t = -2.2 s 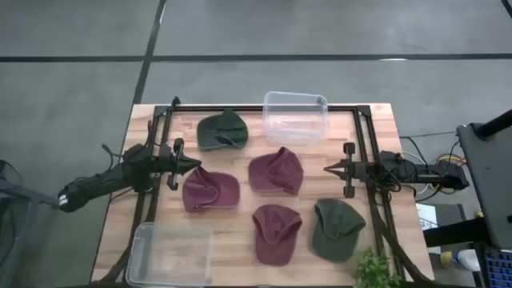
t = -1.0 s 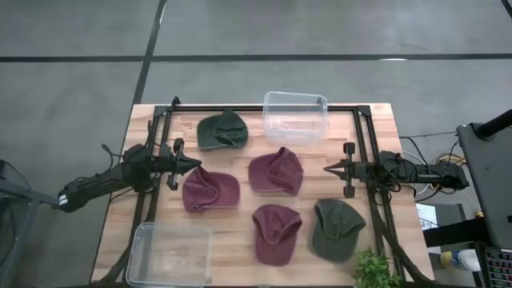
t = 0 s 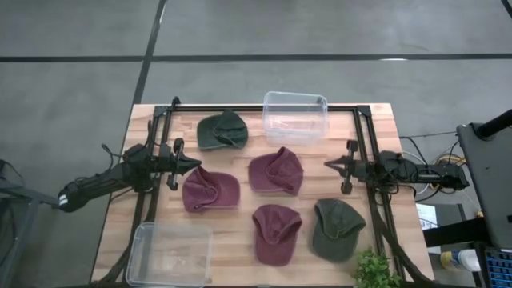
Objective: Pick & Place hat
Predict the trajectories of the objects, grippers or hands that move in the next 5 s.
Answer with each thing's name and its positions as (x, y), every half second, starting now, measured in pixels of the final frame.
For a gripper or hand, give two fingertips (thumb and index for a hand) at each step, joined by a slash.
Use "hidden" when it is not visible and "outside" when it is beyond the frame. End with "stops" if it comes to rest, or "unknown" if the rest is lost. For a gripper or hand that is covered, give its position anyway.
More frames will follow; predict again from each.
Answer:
robot's right gripper: (324, 163)/(324, 163) (324, 156)/(324, 156) (325, 155)/(325, 155) (320, 166)/(319, 165) (307, 183)/(310, 180) (326, 213)/(333, 210) (340, 235)/(348, 232) (350, 243)/(358, 240) (351, 245)/(360, 243) (352, 243)/(359, 242) (360, 232)/(361, 232)

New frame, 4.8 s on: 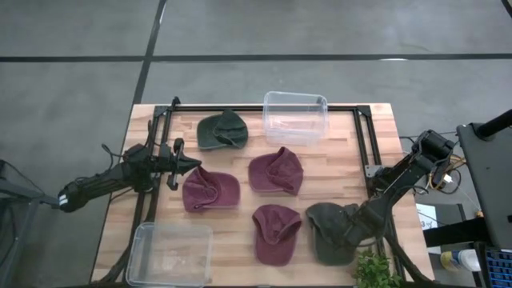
dark green baseball cap: (332, 232) (340, 217) (326, 195) (308, 182) (294, 157) (289, 119) (288, 108) (285, 103) (291, 114) (290, 125) (291, 126)
human hand: outside outside outside outside outside outside outside outside outside (331, 286)/(335, 280) (320, 283)/(321, 270)
robot's right gripper: (355, 239)/(356, 239) (364, 219)/(365, 219) (353, 199)/(353, 199) (336, 182)/(336, 182) (324, 151)/(324, 151) (323, 114)/(323, 114) (315, 93)/(315, 93) (311, 89)/(311, 89) (308, 101)/(308, 101) (300, 113)/(300, 113) (298, 117)/(297, 114)

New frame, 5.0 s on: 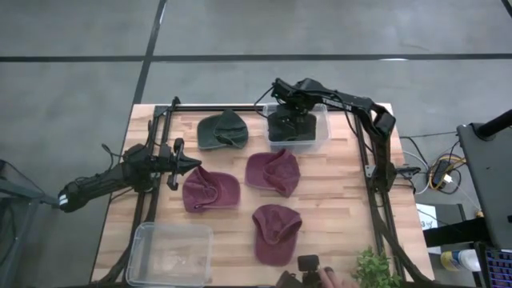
robot's left gripper: (201, 164)/(201, 164) (201, 164)/(201, 164) (201, 164)/(201, 164) (201, 164)/(201, 164) (201, 160)/(201, 160) (201, 158)/(201, 158) (200, 152)/(200, 153) (205, 138)/(208, 144) (209, 136)/(213, 143) (213, 139)/(216, 146) (214, 140)/(217, 147)
robot's right gripper: (298, 117)/(297, 114) (297, 114)/(296, 103) (288, 112)/(288, 100) (270, 132)/(270, 121) (267, 150)/(267, 150) (260, 165)/(260, 165) (269, 165)/(269, 165) (273, 170)/(273, 170) (274, 176)/(274, 175) stops

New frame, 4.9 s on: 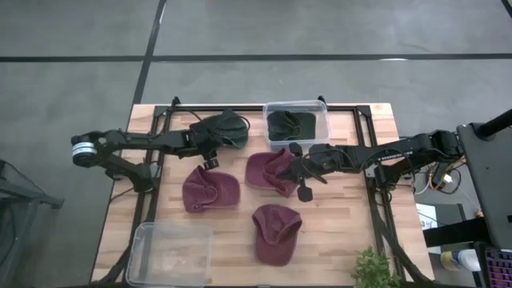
dark green baseball cap: (223, 130) (223, 130) (223, 130) (224, 127) (230, 116) (234, 105) (238, 95) (242, 87) stops
robot's left gripper: (214, 140)/(216, 147) (214, 140)/(216, 147) (215, 140)/(217, 146) (216, 140)/(216, 140) (218, 132)/(218, 133) (226, 126)/(226, 126) (230, 113)/(231, 113) (230, 105)/(230, 105) stops
robot's right gripper: (275, 178)/(275, 178) (275, 178)/(275, 178) (275, 178)/(275, 177) (275, 177)/(275, 177) (275, 177)/(275, 177) (272, 176)/(272, 176) (266, 156)/(268, 149) (249, 142)/(252, 137) (246, 136)/(247, 133) (250, 129)/(252, 126) (252, 123)/(253, 121)

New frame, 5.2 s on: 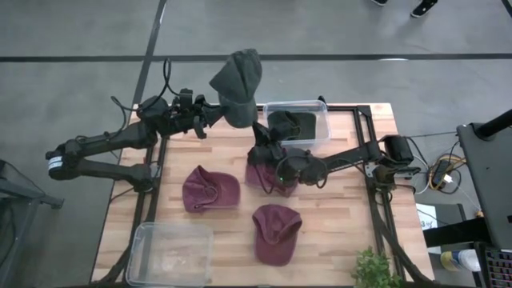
dark green baseball cap: (238, 86) (229, 88) (234, 94) (256, 98) (278, 102) (287, 107) (288, 113) (289, 119) (290, 121) stops
robot's left gripper: (230, 108)/(230, 109) (231, 108)/(231, 112) (232, 114)/(233, 119) (231, 123)/(233, 128) stops
robot's right gripper: (254, 121)/(254, 121) (256, 119)/(256, 119) (265, 113)/(265, 113) (279, 105)/(279, 105) (300, 111)/(300, 111) (313, 108)/(313, 108) (315, 109)/(315, 109) (303, 120)/(303, 120) (318, 121)/(320, 121) (314, 117)/(320, 112) (305, 110)/(308, 102)

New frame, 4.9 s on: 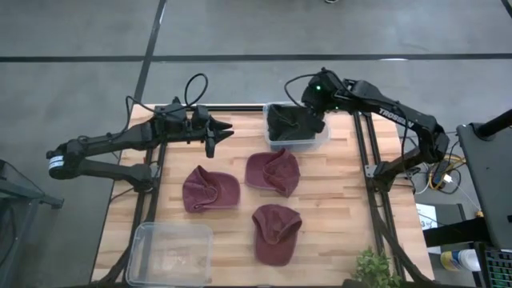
robot's right gripper: (307, 110)/(309, 103) (301, 111)/(303, 104) (301, 109)/(301, 109) (304, 114)/(304, 114) (303, 119)/(303, 119) (304, 117)/(307, 110) (301, 131)/(304, 124) (301, 169)/(304, 163) (302, 214)/(306, 209) (298, 235)/(302, 232) (291, 246)/(296, 242)

